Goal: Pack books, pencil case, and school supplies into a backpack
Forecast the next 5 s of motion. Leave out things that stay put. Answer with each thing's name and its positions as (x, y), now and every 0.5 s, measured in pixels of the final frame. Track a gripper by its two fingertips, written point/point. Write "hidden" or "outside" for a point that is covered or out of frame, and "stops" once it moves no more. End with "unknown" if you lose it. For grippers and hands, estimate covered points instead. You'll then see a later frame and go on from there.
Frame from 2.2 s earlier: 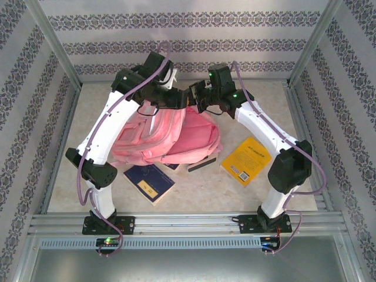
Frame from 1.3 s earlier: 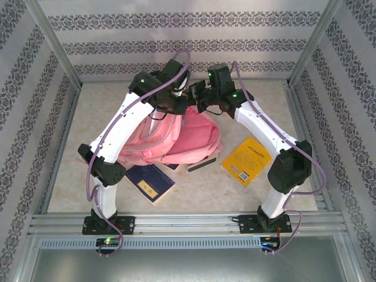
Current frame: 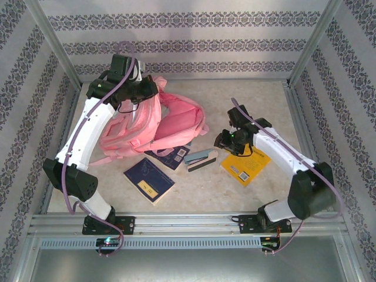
blue and cream stapler: (201, 160) (201, 161) (200, 165) (197, 175) (197, 177) (199, 178) (202, 180) (205, 179) (208, 177) (211, 175) (211, 173)
robot's right gripper: (217, 146)/(225, 150) (206, 143)/(212, 146) (205, 153)/(212, 156) (198, 177)/(208, 176) (195, 177)/(204, 174) (196, 177)/(202, 175) (202, 180)/(212, 178) (200, 176)/(209, 174) (211, 168)/(218, 169) (211, 171)/(221, 172) (211, 172)/(217, 172)

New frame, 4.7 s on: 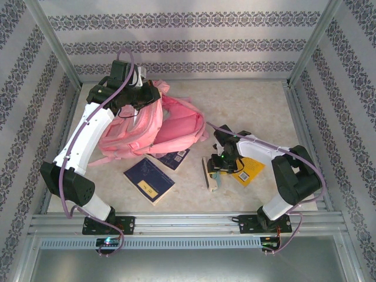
pink backpack: (152, 123) (152, 123) (152, 123) (152, 123) (153, 122) (152, 120) (155, 120) (161, 122) (159, 123) (152, 122) (151, 122)
blue and cream stapler: (211, 174) (211, 171) (211, 157) (197, 119) (177, 123) (162, 126) hidden hidden hidden hidden hidden
navy book with yellow label: (149, 180) (149, 180) (149, 180) (149, 180) (149, 180) (149, 180) (151, 182) (154, 187) (160, 193) stops
robot's left gripper: (162, 96)/(162, 96) (162, 96)/(162, 96) (162, 96)/(162, 96) (163, 97)/(164, 96) (165, 94)/(165, 93) (168, 87)/(168, 87) (168, 86)/(168, 86) (165, 88)/(165, 88) (169, 87)/(169, 87) (160, 80)/(166, 77) (138, 95)/(150, 90)
robot's right gripper: (211, 172)/(219, 173) (211, 170)/(217, 171) (213, 155)/(218, 156) (201, 116)/(206, 119) (178, 112)/(182, 116) (151, 118)/(158, 126) (152, 116)/(167, 124) (169, 108)/(183, 116) (188, 110)/(201, 116) (188, 130)/(191, 130) (164, 182)/(164, 182)

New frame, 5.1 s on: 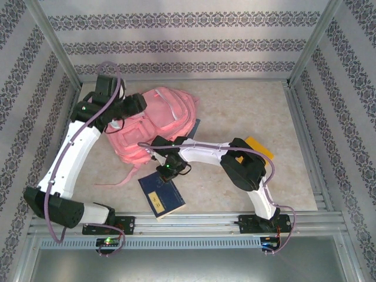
navy book with yellow label: (162, 194) (196, 179) (203, 176) (202, 175) (202, 173) (203, 175) (203, 170) (200, 171) (196, 173) stops
navy book with QR code: (173, 153) (177, 147) stops
robot's left gripper: (134, 109)/(146, 104) (155, 155)/(165, 150) (177, 170)/(187, 168) (184, 174)/(191, 172) (184, 174)/(191, 173) (185, 175)/(191, 173) (184, 175)/(192, 173) (180, 167)/(190, 167) (188, 156)/(199, 168) (197, 164)/(204, 181) (197, 160)/(205, 175)
robot's right gripper: (166, 179)/(166, 179) (195, 162)/(198, 162) (215, 166)/(225, 168) (213, 178)/(222, 182) (213, 173)/(220, 178) (206, 169)/(213, 178) (215, 166)/(219, 171) (212, 166)/(215, 169) (212, 166)/(215, 170) (213, 166)/(213, 167) (212, 161)/(212, 161)

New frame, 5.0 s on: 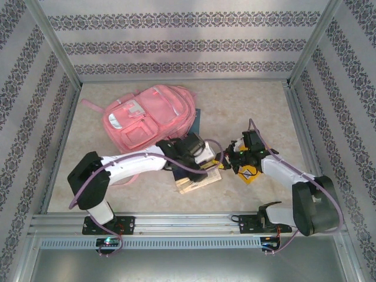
navy book with yellow label: (196, 173) (196, 158) (192, 152) (190, 157) (190, 152) (192, 144) (189, 123) (181, 96) (180, 91) (180, 91) (197, 97)
robot's left gripper: (197, 161)/(205, 175) (176, 133)/(186, 145) (174, 144)/(181, 158) (178, 154)/(181, 165) (183, 158)/(183, 160) (185, 151)/(185, 153) (187, 135)/(188, 136) (183, 103)/(183, 103) stops
robot's right gripper: (212, 161)/(212, 162) (204, 150)/(204, 150) (202, 148)/(202, 147) (205, 154)/(205, 154) (208, 150)/(215, 137) (202, 146)/(212, 132) (207, 132)/(214, 125) (207, 105)/(211, 111) (202, 92)/(202, 97) (197, 93)/(197, 96) (195, 94)/(195, 94)

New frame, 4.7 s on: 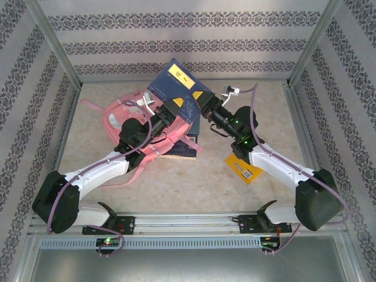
pink backpack: (150, 119) (150, 119) (150, 119) (151, 120) (151, 120) (152, 121) (155, 125) (156, 139) stops
navy book with yellow label: (180, 91) (208, 101) (229, 122) (235, 136) (236, 139) (236, 138) (236, 130) (215, 125) (200, 127) (192, 121) (190, 119)
navy book with QR code: (178, 146) (178, 146) (178, 146) (178, 146) (178, 146) (178, 147) (181, 149) (187, 157) stops
robot's left gripper: (183, 101)/(183, 101) (173, 99)/(175, 94) (162, 102)/(166, 95) (169, 100)/(171, 96) (171, 98)/(173, 95) (173, 97)/(174, 96) (164, 96)/(164, 96) (162, 117)/(162, 117) (161, 121)/(165, 119) (161, 110)/(176, 108) (177, 115)/(194, 116)
robot's right gripper: (194, 93)/(194, 95) (210, 97)/(211, 97) (238, 122)/(240, 123) (243, 134)/(245, 135) (243, 136)/(244, 137) (242, 136)/(244, 137) (245, 125)/(247, 126) (221, 122)/(222, 123) (202, 123)/(203, 124) (196, 113)/(196, 115) (195, 113)/(195, 114)

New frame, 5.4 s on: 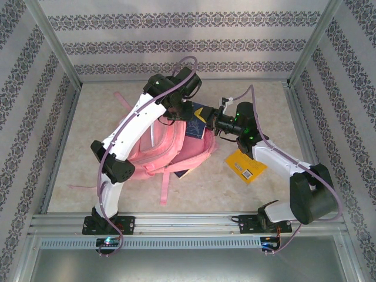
pink backpack: (157, 141) (157, 142) (157, 143) (158, 143) (158, 142) (157, 140) (151, 138) (138, 135) (132, 137) (127, 138) (126, 138)
navy book with yellow label: (190, 119) (188, 123) (185, 126) (180, 130) (167, 134) (152, 133) hidden hidden hidden hidden hidden
robot's left gripper: (181, 118)/(189, 118) (183, 117)/(183, 117) (156, 110)/(157, 110) (153, 109)/(154, 109) (159, 107)/(160, 107) (162, 106)/(162, 106) (157, 100)/(157, 100) (141, 101)/(142, 101) (147, 108)/(147, 108) (151, 126)/(161, 123) (152, 130)/(163, 126)
robot's right gripper: (195, 113)/(195, 115) (200, 116)/(201, 117) (204, 125)/(204, 126) (192, 121)/(193, 122) (180, 128)/(181, 129) (156, 129)/(157, 130) (147, 118)/(157, 125) (178, 108)/(187, 111) (206, 126)/(217, 129) (200, 123)/(200, 123) (189, 116)/(189, 117)

